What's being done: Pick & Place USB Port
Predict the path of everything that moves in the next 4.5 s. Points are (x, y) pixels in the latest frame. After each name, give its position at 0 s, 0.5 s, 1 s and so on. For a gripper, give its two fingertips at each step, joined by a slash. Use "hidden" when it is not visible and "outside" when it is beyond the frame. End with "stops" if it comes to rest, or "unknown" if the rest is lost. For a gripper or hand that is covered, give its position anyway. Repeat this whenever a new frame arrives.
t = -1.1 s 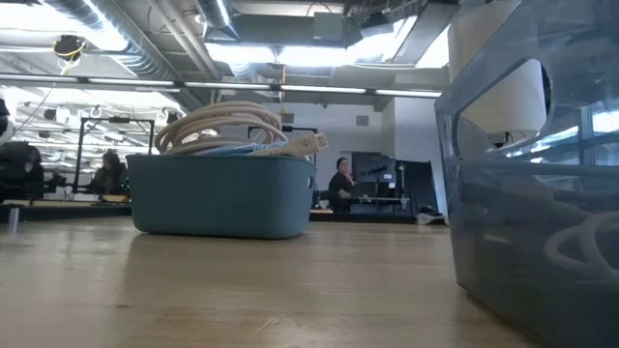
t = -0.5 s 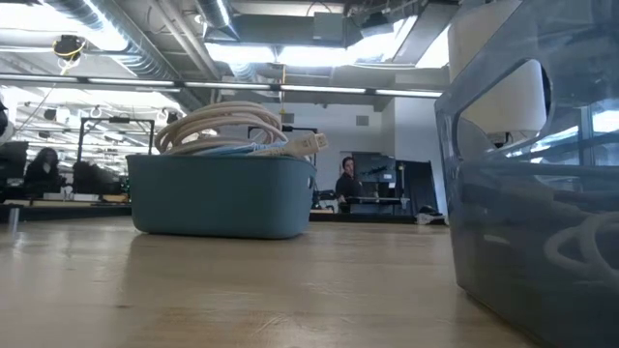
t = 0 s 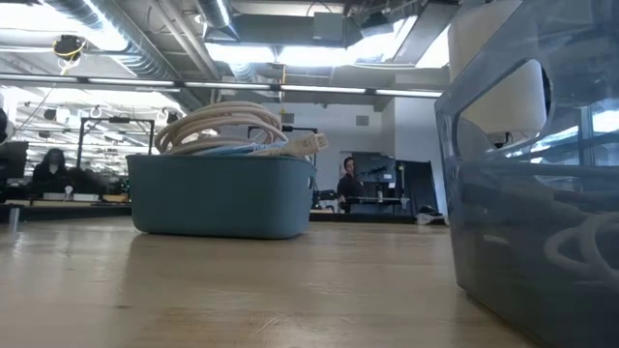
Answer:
left gripper: outside outside (153, 45)/(151, 48) (159, 61)/(158, 64) (163, 70)/(161, 73) stops
right gripper: outside outside (509, 29)/(512, 32) (503, 53)/(506, 56) (499, 69)/(502, 72) (499, 73)/(502, 76) stops

